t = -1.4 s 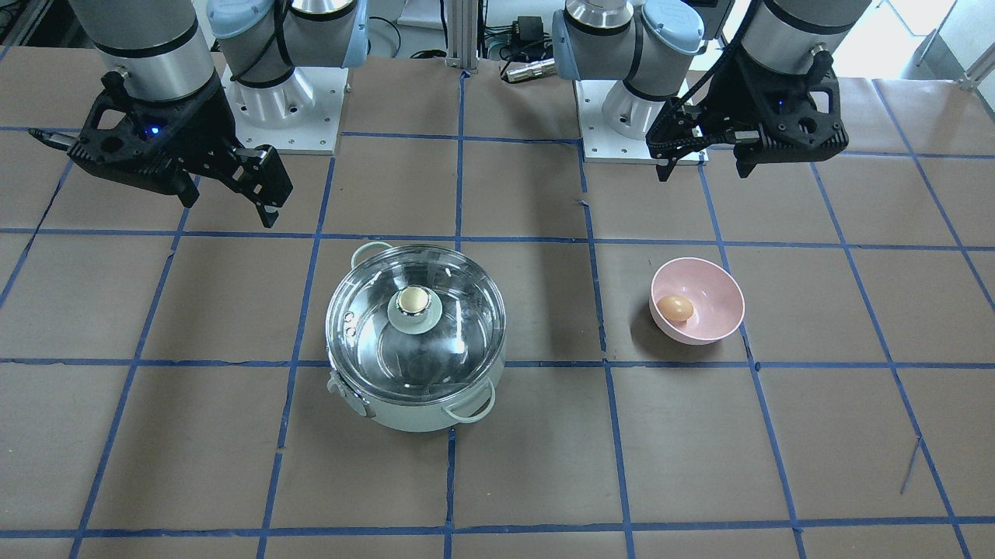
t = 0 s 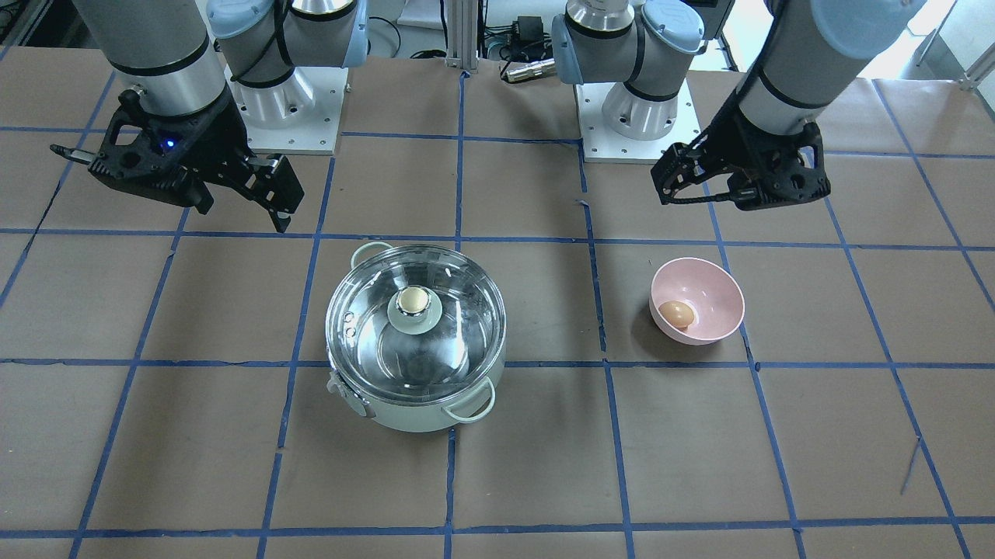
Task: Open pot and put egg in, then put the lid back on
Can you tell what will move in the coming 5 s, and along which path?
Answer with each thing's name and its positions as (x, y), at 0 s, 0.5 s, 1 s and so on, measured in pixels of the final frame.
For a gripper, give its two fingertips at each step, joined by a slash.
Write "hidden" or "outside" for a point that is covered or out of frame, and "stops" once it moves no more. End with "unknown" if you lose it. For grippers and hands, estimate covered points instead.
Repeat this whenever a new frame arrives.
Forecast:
robot's left gripper: (728, 193)/(666, 202) (733, 248)/(678, 254) (733, 294)/(681, 298) (726, 309)/(675, 315) (723, 308)/(673, 315) (716, 302)/(670, 317) (712, 296)/(673, 319) (705, 291)/(674, 322) (698, 289)/(668, 322) stops
robot's right gripper: (286, 231)/(216, 214) (302, 237)/(233, 223) (303, 240)/(234, 226) (304, 241)/(235, 228) (301, 241)/(231, 228) (303, 241)/(233, 228) (364, 265)/(294, 254) (420, 296)/(351, 291) (453, 306)/(387, 302) (454, 311)/(389, 310) (439, 313)/(399, 313)

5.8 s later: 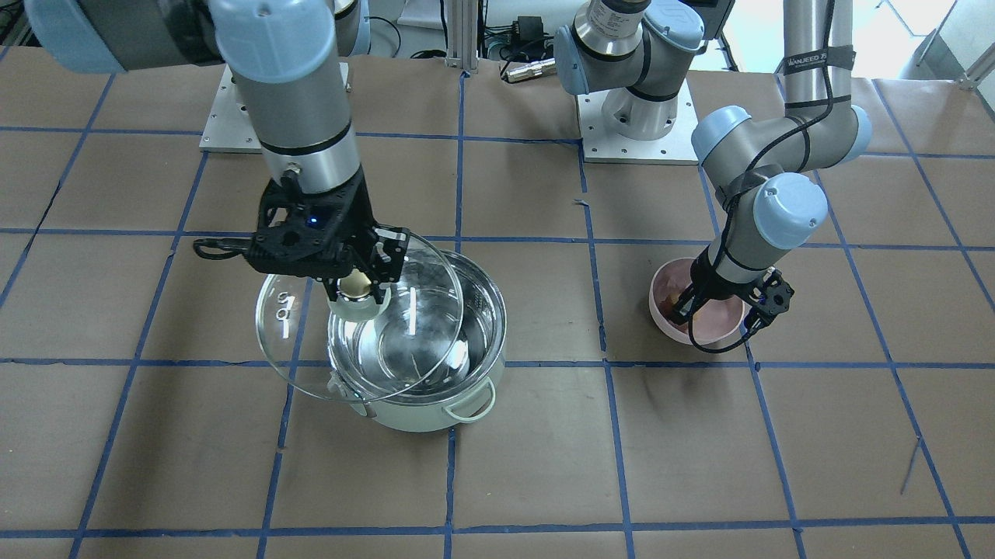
glass pot lid: (359, 314) (288, 293) (239, 279) (233, 277) stops
brown egg: (675, 306) (685, 308) (669, 311) (601, 317) (533, 323) (483, 329) (471, 334) (459, 338) (452, 342) (454, 346) (461, 350)
robot's left gripper: (686, 302)/(671, 319) (695, 305)/(680, 322) (700, 298)/(682, 315) (647, 297)/(622, 310) (559, 304)/(527, 308) (493, 326)/(460, 325) (477, 335)/(446, 332) (473, 336)/(443, 333) (468, 341)/(438, 337) (471, 342)/(440, 338) (493, 331)/(432, 325)
robot's right gripper: (381, 301)/(341, 298) (272, 278)/(230, 275) (253, 266)/(213, 262) (251, 266)/(211, 262) (239, 266)/(199, 261) stops

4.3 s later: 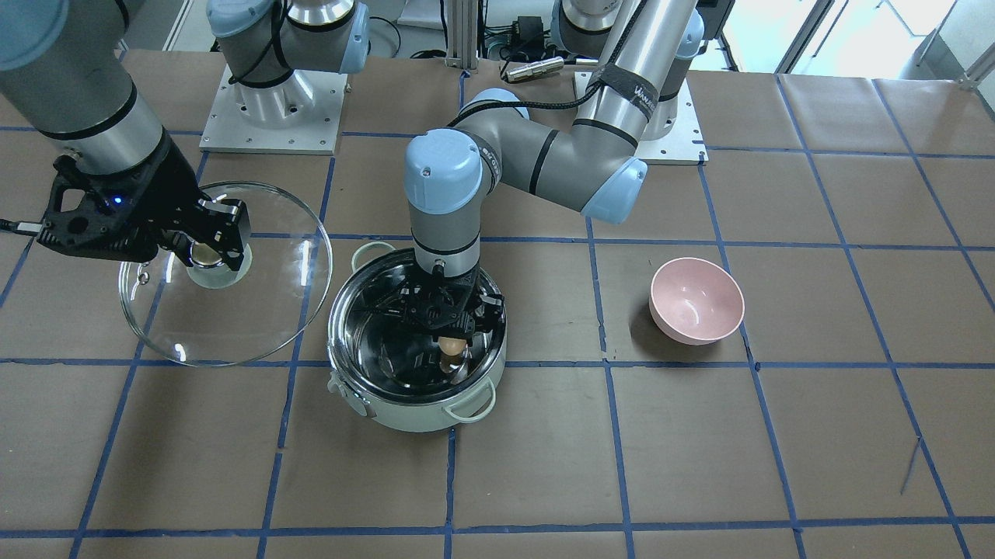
glass pot lid: (225, 275) (226, 275) (227, 275) (227, 274) (228, 272) (230, 272) (232, 272) (240, 273) (307, 284) (374, 295) (404, 304)
robot's left gripper: (467, 342)/(438, 338) (478, 339)/(433, 334) (536, 307)/(468, 304) (646, 227)/(577, 230) (724, 169)/(647, 170) (737, 191)/(660, 193) (746, 171)/(668, 173) (741, 169)/(663, 168) stops
robot's right gripper: (237, 267)/(197, 263) (237, 267)/(197, 263) (237, 267)/(197, 263) (237, 266)/(198, 262) (238, 266)/(198, 262) (241, 264)/(201, 261) (242, 264)/(202, 260) (244, 264)/(204, 261) (273, 264)/(233, 260) (387, 281)/(349, 279) (424, 294)/(387, 293)

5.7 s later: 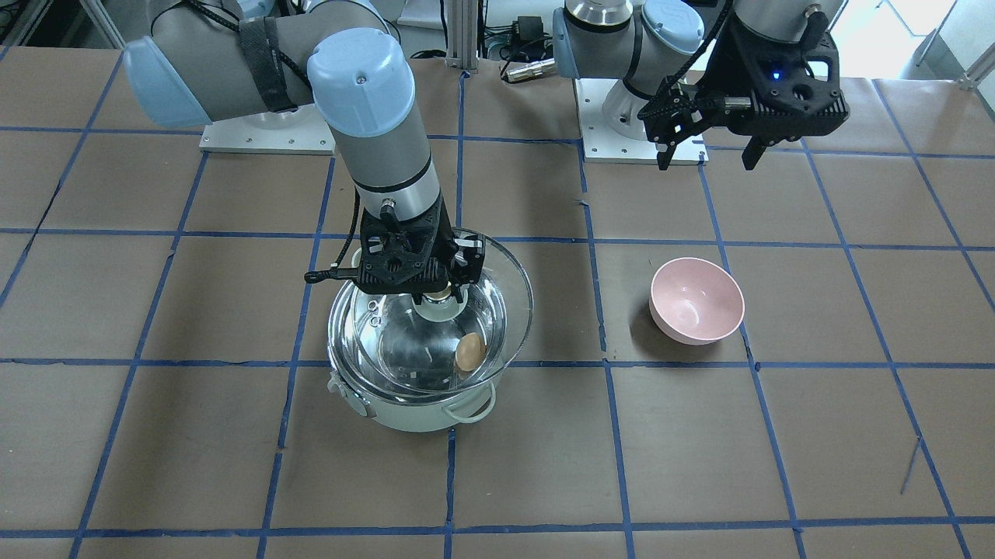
glass pot lid: (438, 315) (429, 320) (419, 325) stops
robot's right gripper: (458, 301)/(421, 302) (452, 308)/(416, 312) (435, 316)/(399, 321) (429, 318)/(393, 322) (428, 317)/(392, 321) (432, 314)/(396, 318) (433, 313)/(398, 317) (433, 312)/(398, 315) (432, 313)/(394, 316) (441, 309)/(374, 315) (368, 312)/(295, 311)

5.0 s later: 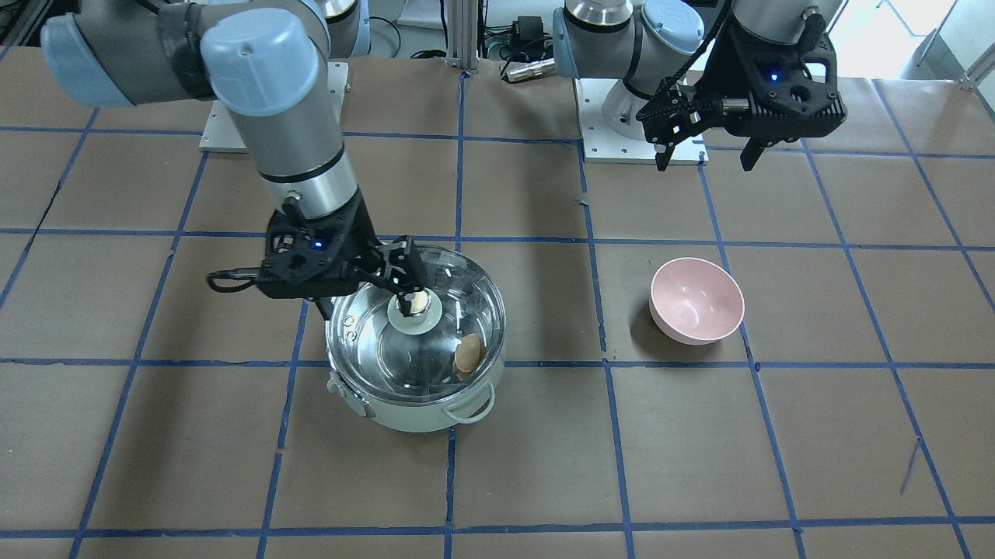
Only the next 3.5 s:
robot's right gripper: (376, 313)/(303, 313) (315, 283)/(240, 275) (308, 279)/(234, 269) (305, 277)/(231, 267) (302, 275)/(228, 265) (304, 273)/(230, 263) (304, 269)/(231, 259) (293, 260)/(220, 247)

